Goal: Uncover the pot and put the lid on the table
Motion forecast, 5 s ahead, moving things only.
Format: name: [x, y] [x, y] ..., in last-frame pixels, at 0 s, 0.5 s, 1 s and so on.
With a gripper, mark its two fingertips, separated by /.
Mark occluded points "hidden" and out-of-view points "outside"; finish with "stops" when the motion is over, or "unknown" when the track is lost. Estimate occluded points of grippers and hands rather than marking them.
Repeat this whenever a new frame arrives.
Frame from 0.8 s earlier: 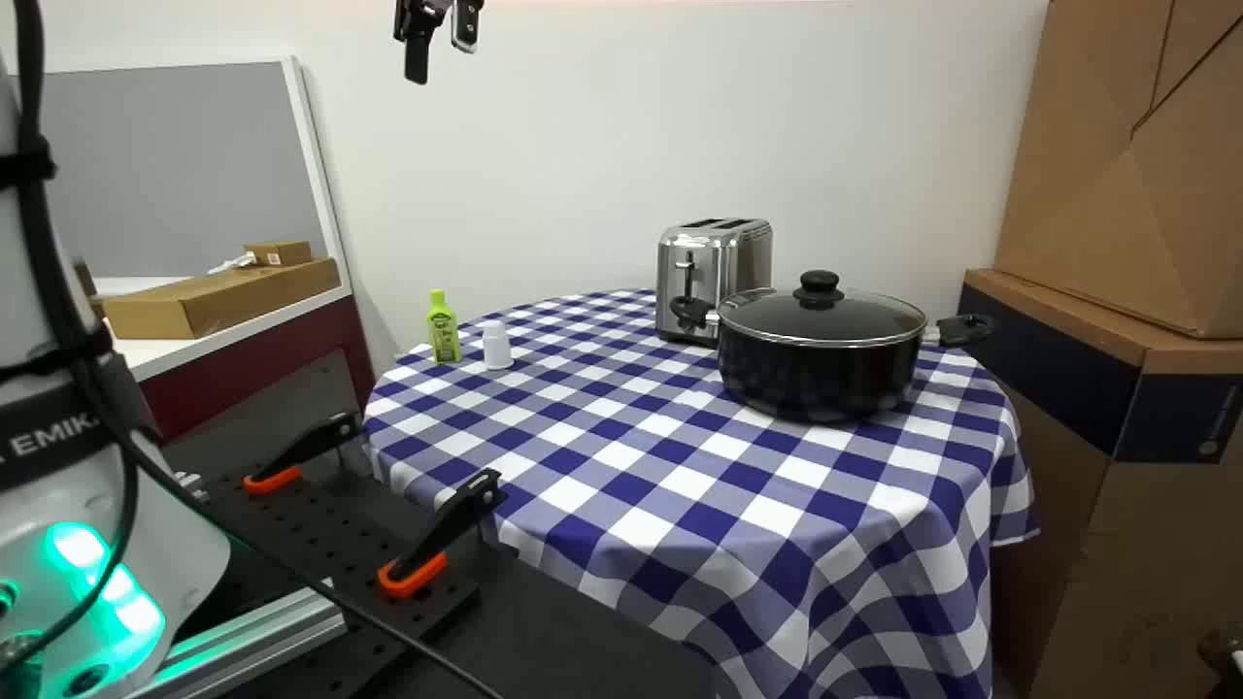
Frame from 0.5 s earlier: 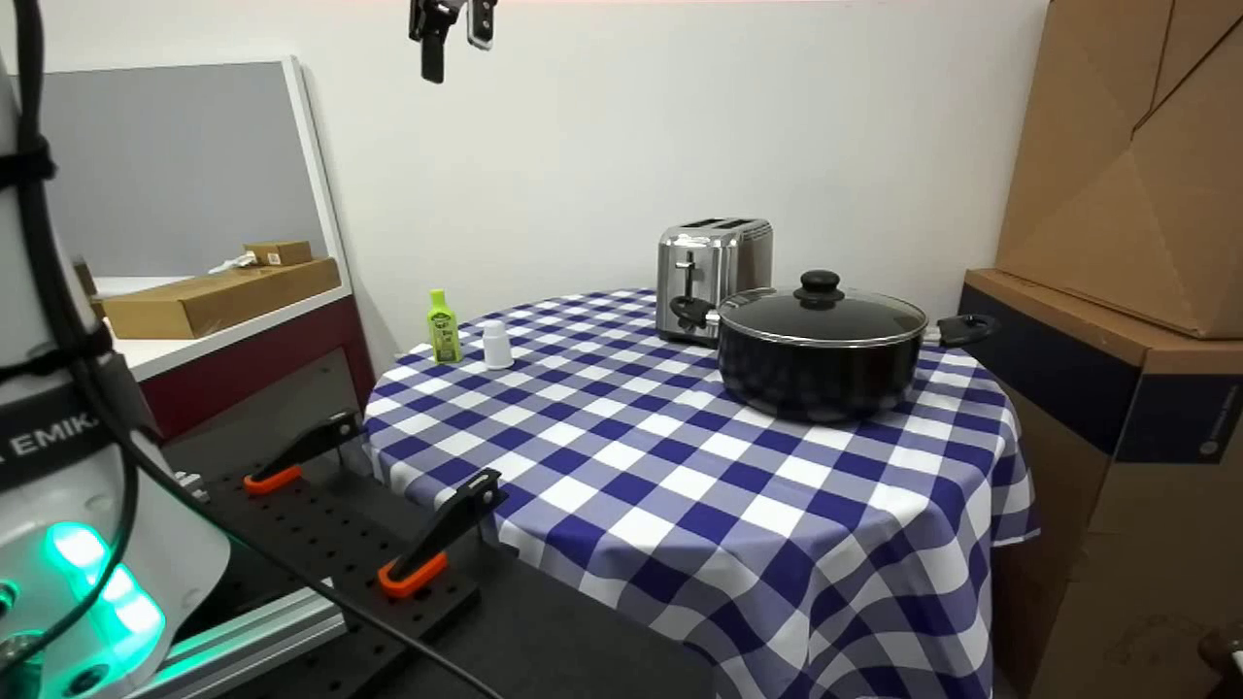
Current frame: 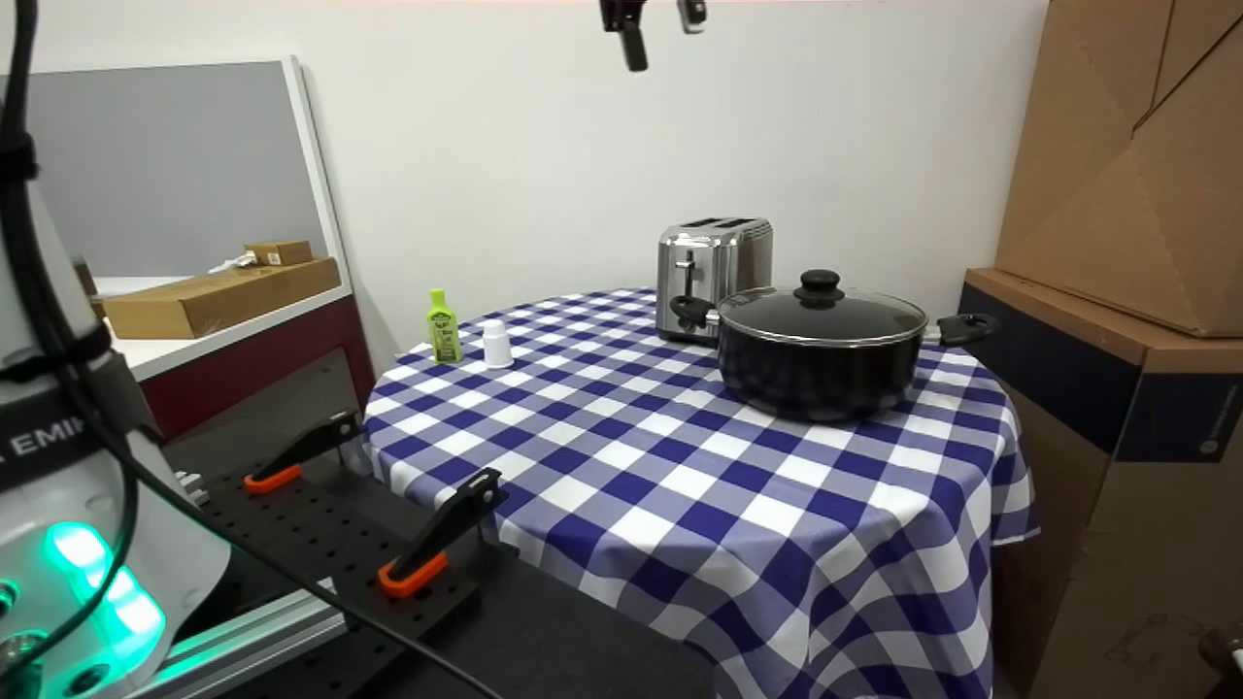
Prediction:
glass lid with black knob: [821, 313] [821, 313] [821, 313] [821, 313] [821, 313] [817, 311] [807, 271] [778, 224] [706, 228] [610, 265] [587, 315]
gripper: [700, 35]/[646, 72] [839, 145]/[784, 157] [825, 227]/[782, 221] [830, 273]/[789, 264] [837, 283]/[798, 274] [832, 288]/[810, 284] [822, 269]/[799, 266] [803, 178]/[776, 179] [726, 205]/[699, 208] [618, 247]/[591, 251] [602, 287]/[575, 290]

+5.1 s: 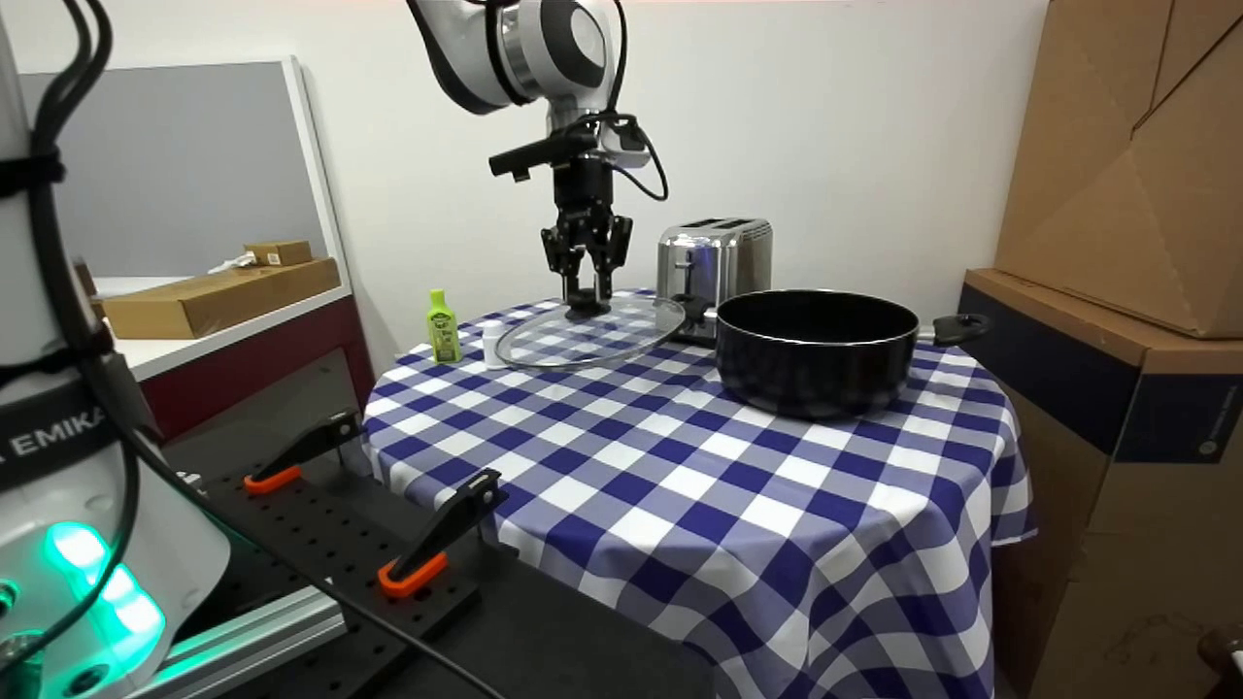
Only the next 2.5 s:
glass lid with black knob: [590, 330] [581, 357] [596, 389] [600, 400] stops
gripper: [604, 302]/[577, 304] [601, 331]/[574, 332] [615, 370]/[587, 370] [619, 367]/[579, 368] [621, 333]/[568, 335] [634, 216]/[582, 221]

